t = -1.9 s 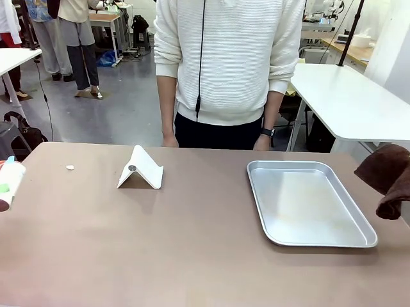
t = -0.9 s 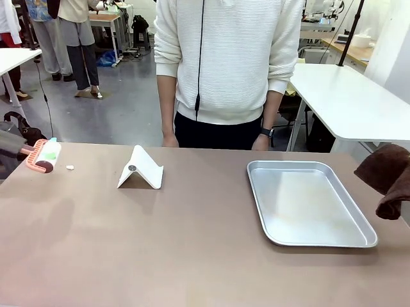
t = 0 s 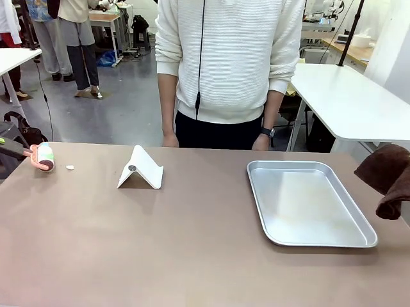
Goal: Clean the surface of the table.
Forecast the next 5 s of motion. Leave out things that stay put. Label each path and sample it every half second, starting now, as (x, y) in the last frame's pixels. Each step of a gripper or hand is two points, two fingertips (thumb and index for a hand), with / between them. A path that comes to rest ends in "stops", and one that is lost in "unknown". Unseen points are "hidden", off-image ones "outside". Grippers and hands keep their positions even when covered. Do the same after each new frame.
pink lint roller with black handle: (30, 153) (33, 153) (36, 161) (52, 156) (68, 152) (76, 151) (49, 161) (22, 171) (15, 182) (10, 191) (10, 191)
robot's left gripper: (1, 143)/outside (5, 141)/(2, 147) (9, 148)/(5, 153) (28, 148)/(24, 153) (56, 145)/(52, 149) (61, 133)/(58, 138) (31, 124)/(29, 130) outside outside outside outside

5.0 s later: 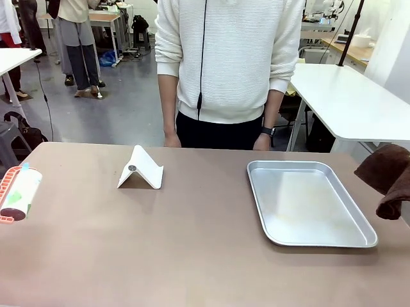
pink lint roller with black handle: (10, 191) (19, 181) (63, 143) (114, 129) (125, 132) (127, 137) (147, 133) (149, 139) (150, 149) (151, 155) (151, 156)
brown cloth: (391, 178) (379, 171) (304, 147) (233, 169) (218, 185) (215, 196) (207, 189) (212, 194) (211, 197) stops
hand on the right: (254, 155)/(258, 163) (253, 155)/(257, 163) (252, 154)/(256, 163) (251, 154)/(255, 162) (251, 153)/(255, 162) (250, 153)/(254, 161) (249, 152)/(253, 160) (248, 150)/(252, 158) stops
robot's left gripper: outside outside (21, 118)/(18, 125) (97, 96)/(90, 102) (110, 111)/(103, 116) (111, 113)/(104, 117) (139, 110)/(132, 114) (141, 121)/(135, 124) (142, 130)/(136, 133) (144, 137)/(138, 139) (144, 138)/(138, 141)
robot's right gripper: outside (400, 158)/(402, 155) (311, 126)/(312, 123) (233, 150)/(233, 148) (216, 183)/(214, 181) (216, 182)/(214, 180) (206, 173)/(205, 171) (218, 181)/(217, 179) (217, 187)/(215, 185) (214, 187)/(212, 185) (212, 185)/(211, 183)

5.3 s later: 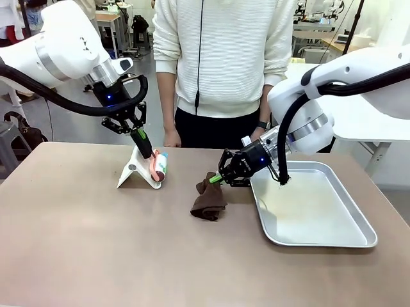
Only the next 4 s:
brown cloth: (209, 198) (211, 199) (214, 199) (215, 200) stops
robot's left gripper: (148, 136)/(134, 142) (149, 135)/(130, 143) (140, 126)/(114, 137) (127, 120)/(100, 133) (120, 113)/(94, 132) (97, 119)/(78, 143) (72, 121)/(66, 152) (94, 114)/(90, 142) (87, 114)/(84, 143)
robot's right gripper: (215, 189)/(208, 179) (220, 191)/(209, 175) (224, 192)/(209, 169) (225, 191)/(210, 168) (240, 192)/(215, 177) (251, 181)/(225, 161) (280, 192)/(273, 158) (295, 186)/(299, 154) (292, 188)/(295, 156)

